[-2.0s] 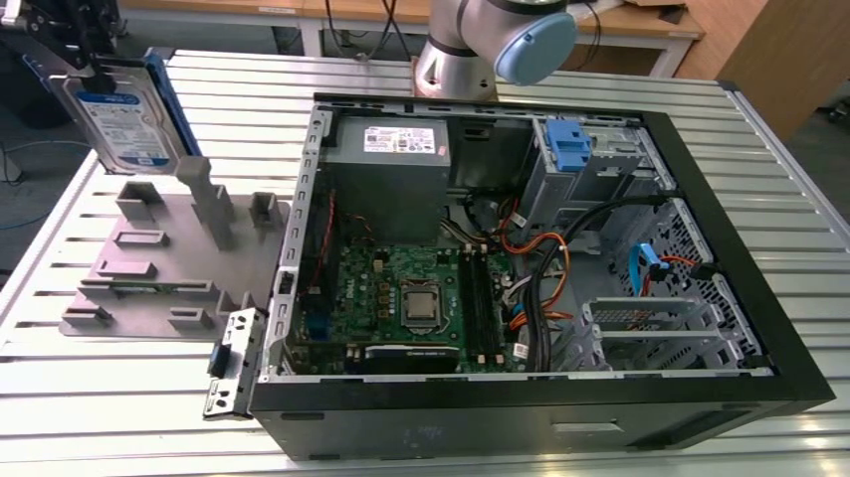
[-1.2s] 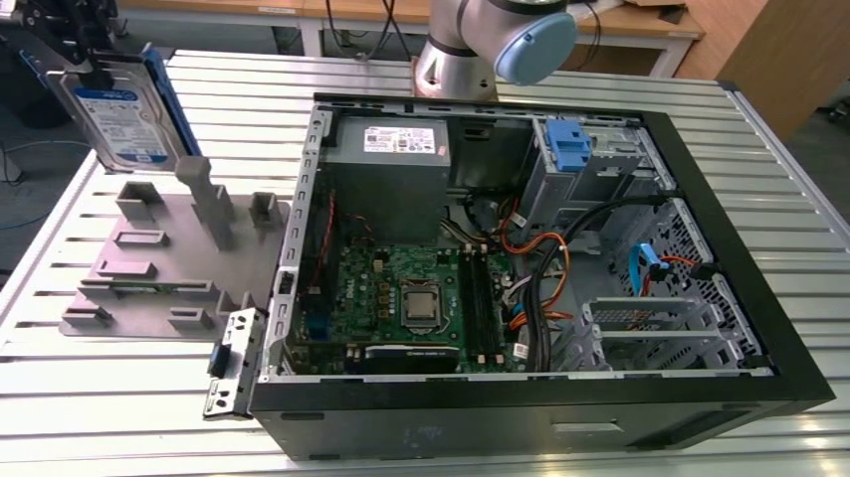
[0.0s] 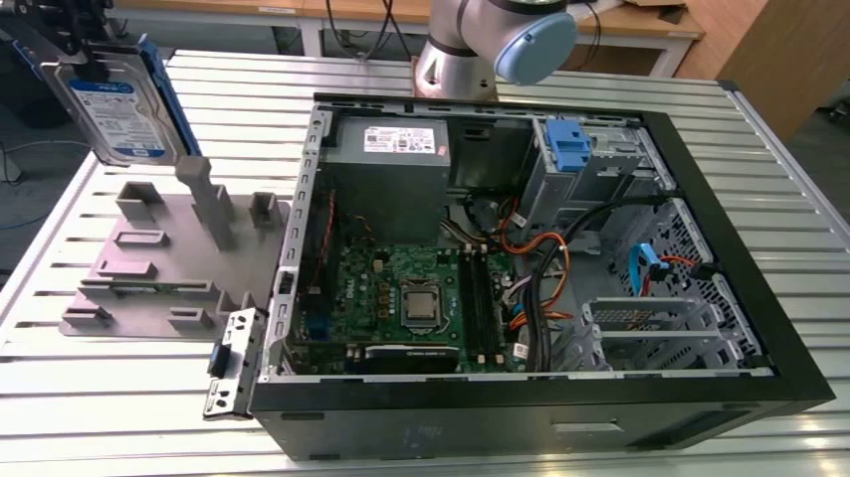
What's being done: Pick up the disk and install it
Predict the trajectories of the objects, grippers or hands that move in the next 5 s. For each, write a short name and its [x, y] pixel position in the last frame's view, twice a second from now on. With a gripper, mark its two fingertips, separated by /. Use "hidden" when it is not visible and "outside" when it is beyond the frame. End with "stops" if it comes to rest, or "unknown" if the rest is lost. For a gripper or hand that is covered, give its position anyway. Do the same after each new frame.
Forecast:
hard disk in blue caddy: [118, 107] [118, 107] [117, 105] [115, 102] [114, 100] [112, 97] [110, 93] [107, 89] [105, 85] [102, 82] [100, 78]
gripper: [99, 68]/[87, 84] [98, 68]/[87, 84] [97, 66]/[86, 82] [95, 63]/[84, 79] [94, 60]/[83, 76] [92, 56]/[80, 72] [89, 51]/[77, 67] [85, 45]/[73, 60] [81, 36]/[68, 52] [77, 30]/[64, 45] [76, 29]/[63, 44]

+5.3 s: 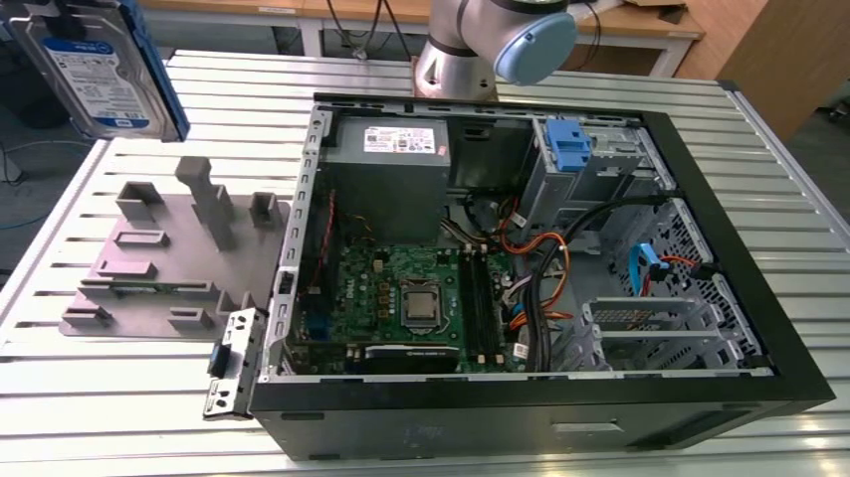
hard disk in blue caddy: [98, 76] [98, 74] [97, 73] [96, 70] [94, 66] [90, 60] [86, 53] [83, 47] [80, 43] [78, 38] [76, 34]
gripper: [75, 27]/[62, 42] [75, 25]/[61, 41] [74, 24]/[61, 40] [73, 23]/[60, 39] [70, 18]/[57, 33] [65, 7]/[51, 23] outside/[44, 12] outside/[38, 1] outside outside outside

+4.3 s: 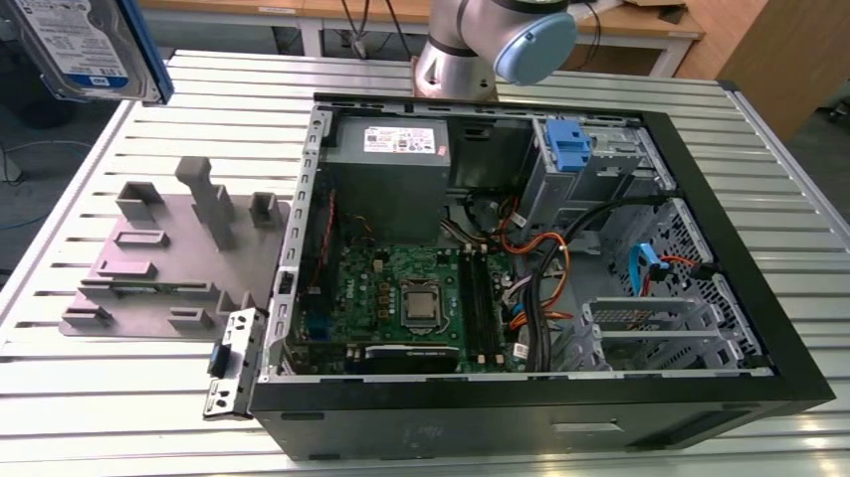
hard disk in blue caddy: [78, 40] [77, 36] [75, 32] [74, 29] [72, 27] stops

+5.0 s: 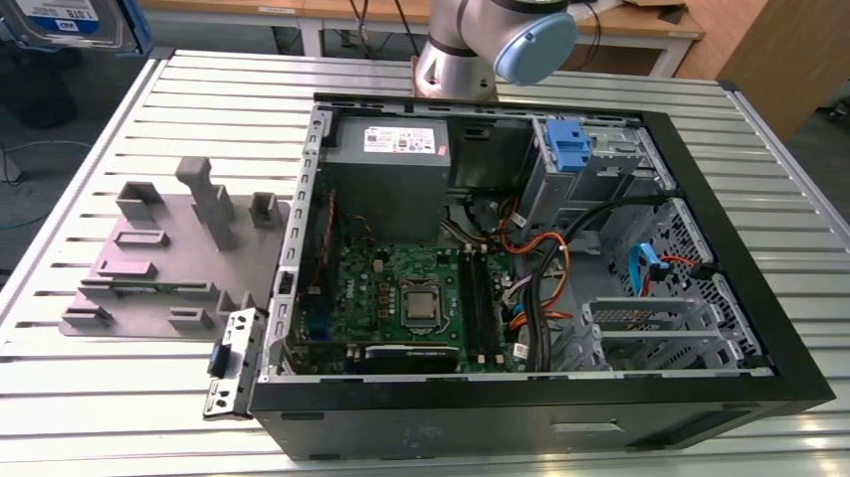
hard disk in blue caddy: [70, 20] [78, 20] [85, 21] [93, 21] [101, 21] [109, 21] [115, 21] [121, 22] [126, 22] [132, 22] [138, 23]

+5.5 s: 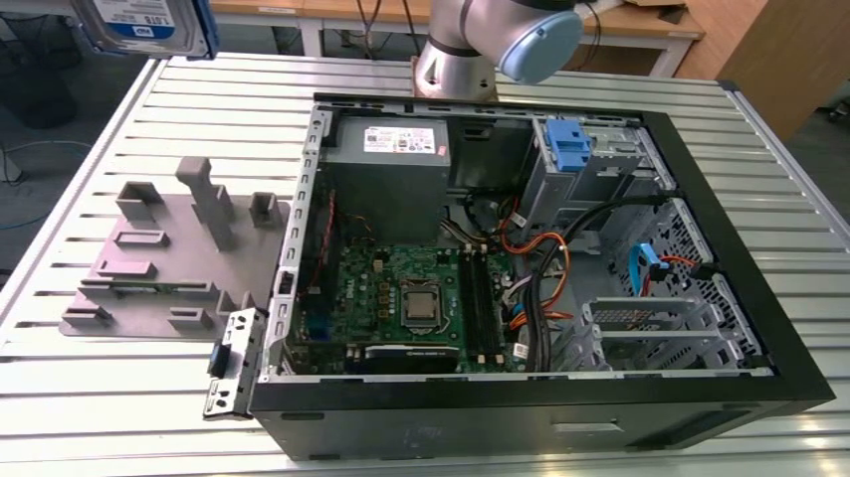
hard disk in blue caddy: [143, 23] [149, 23] [155, 23] [161, 23] [166, 23] [173, 23] [181, 23] [189, 24] [196, 24] [203, 24] [212, 24]

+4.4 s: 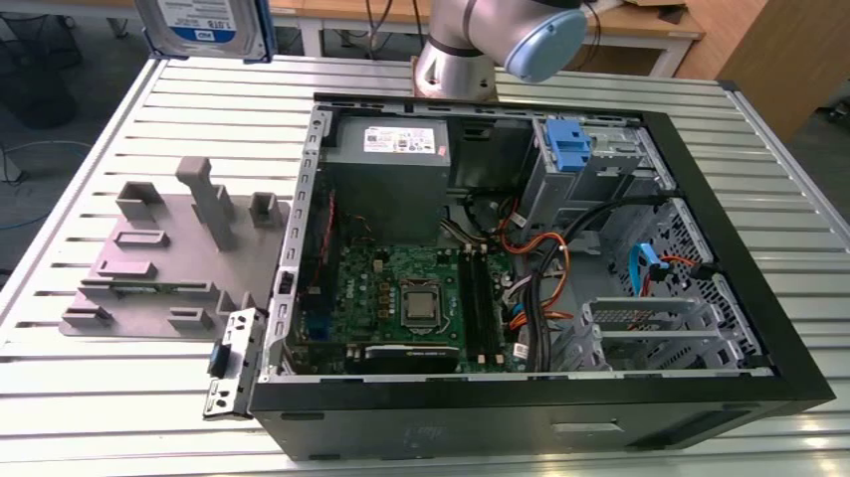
hard disk in blue caddy: [202, 24] [210, 24] [218, 24] [226, 24] [233, 24] [242, 24] [248, 25] [254, 25] [260, 25] [266, 25] [272, 25]

